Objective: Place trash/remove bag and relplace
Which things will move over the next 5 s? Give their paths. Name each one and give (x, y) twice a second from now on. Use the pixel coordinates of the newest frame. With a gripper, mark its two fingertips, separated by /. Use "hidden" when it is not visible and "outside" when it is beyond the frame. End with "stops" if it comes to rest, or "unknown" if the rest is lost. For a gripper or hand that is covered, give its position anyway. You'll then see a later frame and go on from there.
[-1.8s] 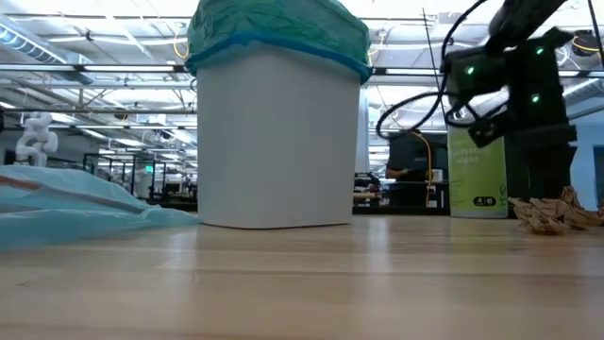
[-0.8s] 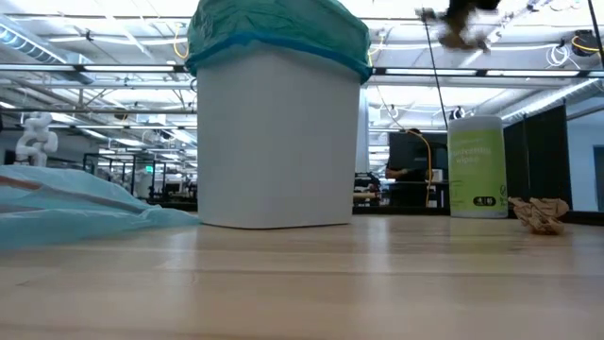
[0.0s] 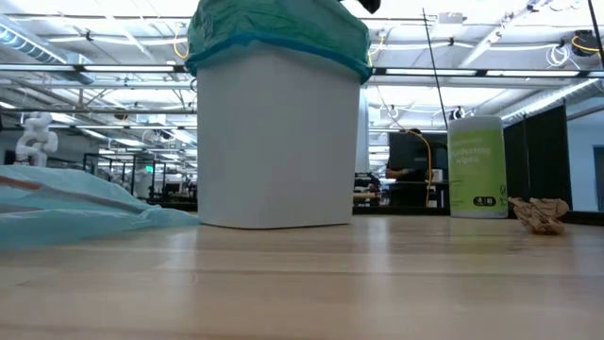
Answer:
foil snack wrapper: hidden hidden hidden hidden hidden hidden hidden hidden (577, 235) (519, 232) (496, 231)
robot's right gripper: outside/(317, 3) outside/(384, 1) outside outside outside outside outside outside outside outside (599, 2)/(558, 28)

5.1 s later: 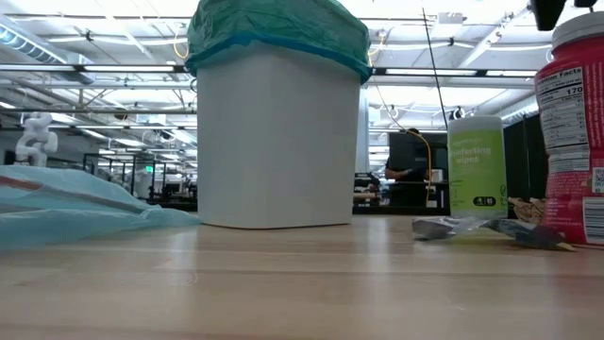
foil snack wrapper: (493, 231) (493, 231) (492, 231) (490, 231) (489, 231) (412, 231) (396, 230) stops
red plastic jar: (577, 134) (577, 134) (577, 135) (577, 135) (578, 136) (521, 86) hidden hidden (271, 3) hidden hidden
white trash bin: (277, 118) (277, 118) (277, 118) (277, 118) (277, 118) (277, 118) (277, 118) (262, 119) stops
green trash bag: (278, 30) (278, 30) (278, 30) (278, 30) (278, 30) (278, 30) (278, 30) (261, 39) (257, 41) (257, 37) (258, 33)
robot's right gripper: (587, 8)/(549, 31) (581, 17)/(543, 40) outside/(542, 40) outside/(572, 75) outside/(586, 74) outside/(557, 5) outside outside outside outside outside/(355, 0)

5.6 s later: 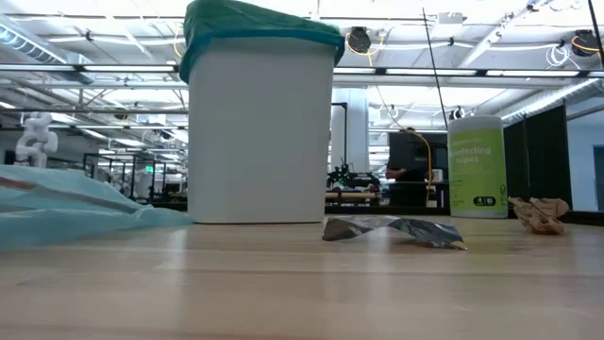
crumpled brown paper: (540, 215) (540, 215) (540, 215) (540, 211) (461, 44) (376, 9) (297, 12) hidden hidden hidden hidden
robot's left gripper: outside outside outside outside outside outside outside outside (335, 30)/(329, 15) (354, 156)/(353, 157) (351, 183)/(349, 175)
robot's right gripper: outside (508, 104)/(508, 104) (538, 182)/(535, 180) (526, 220)/(525, 218) (445, 53)/(445, 54) outside outside outside outside outside outside

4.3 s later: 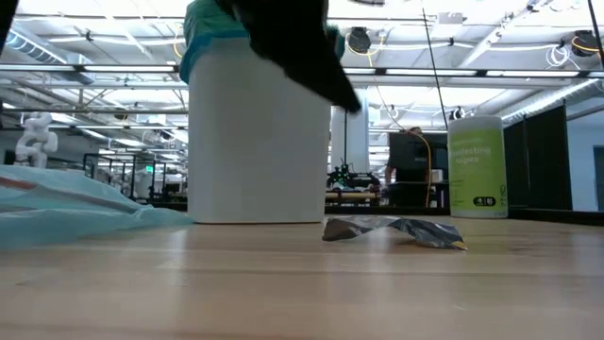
foil snack wrapper: (396, 230) (396, 230) (396, 230) (402, 223) (448, 207) (392, 73) hidden hidden hidden hidden hidden
robot's left gripper: (356, 110)/(353, 105) (353, 184)/(350, 178) (338, 218)/(336, 209) (349, 245)/(348, 240) (379, 195)/(379, 195) (372, 24)/(372, 24) outside (250, 20)/(250, 20) (252, 20)/(255, 20) (205, 29)/(205, 29) (230, 80)/(230, 80)
robot's right gripper: outside outside outside outside outside outside outside outside outside (407, 2)/(407, 2) (387, 37)/(387, 37)

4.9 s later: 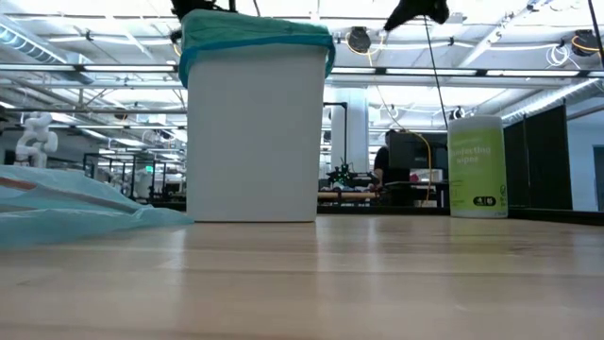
white trash bin: (254, 122) (279, 119) (305, 116) (326, 114) stops
green trash bag: (254, 34) (278, 25) (302, 15) (321, 8) stops
robot's left gripper: (216, 79)/(217, 79) (265, 78)/(265, 78) (279, 45)/(279, 45) (247, 6)/(247, 6) outside outside (231, 9)/(231, 9) (233, 12)/(233, 12) stops
robot's right gripper: (385, 29)/(385, 29) (390, 35)/(390, 35) (376, 8)/(377, 10) (364, 25)/(367, 41) (357, 33)/(357, 34) (356, 15)/(356, 15) (365, 27)/(372, 42) (355, 39)/(357, 47) (357, 34)/(358, 38) (362, 40)/(365, 46) (349, 14)/(349, 14)

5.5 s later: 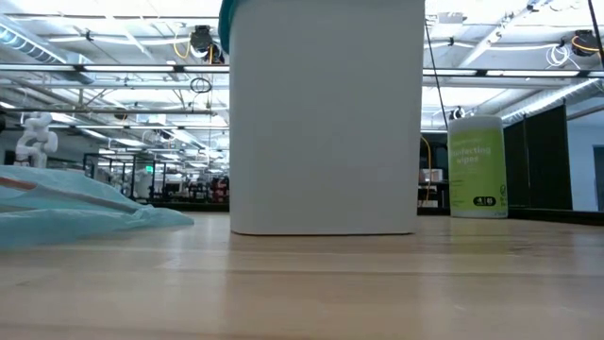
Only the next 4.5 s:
green trash bag: (319, 7) (319, 6) (315, 3) (311, 1) (311, 2) (309, 3) (308, 4) stops
robot's left gripper: (247, 1)/outside (281, 27)/(285, 23) outside outside outside outside outside outside stops
robot's right gripper: outside outside outside outside outside outside outside outside outside (313, 5)/outside

